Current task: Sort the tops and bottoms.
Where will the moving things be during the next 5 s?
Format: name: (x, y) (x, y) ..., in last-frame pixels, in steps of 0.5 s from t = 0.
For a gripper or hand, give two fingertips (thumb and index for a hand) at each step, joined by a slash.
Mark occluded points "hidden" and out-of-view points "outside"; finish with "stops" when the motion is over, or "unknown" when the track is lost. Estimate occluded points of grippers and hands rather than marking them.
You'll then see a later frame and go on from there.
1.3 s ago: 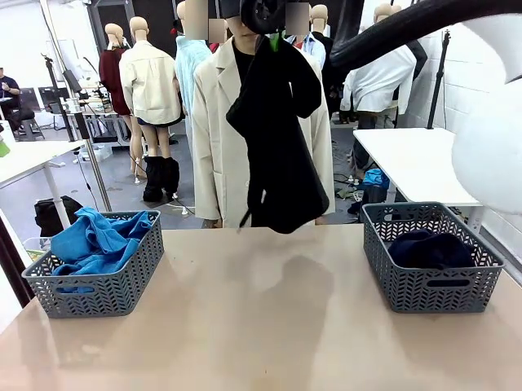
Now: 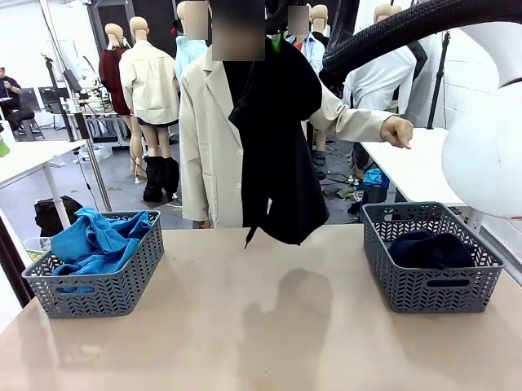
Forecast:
black garment: (280, 140) (278, 138) (289, 127) (355, 91) (436, 88) (426, 112) (425, 141) (424, 172) (424, 202) (424, 233) (424, 233)
human hand on the left: (209, 240)/(202, 250) (211, 241)/(205, 251) (215, 241)/(208, 251) (218, 241)/(211, 251) stops
robot's right gripper: (281, 49)/(279, 50) (281, 49)/(279, 50) (293, 41)/(291, 42) outside outside outside/(453, 2) (436, 54)/(433, 55) (468, 111)/(465, 112) (448, 205)/(445, 205) (449, 217)/(445, 218) (449, 215)/(442, 215)

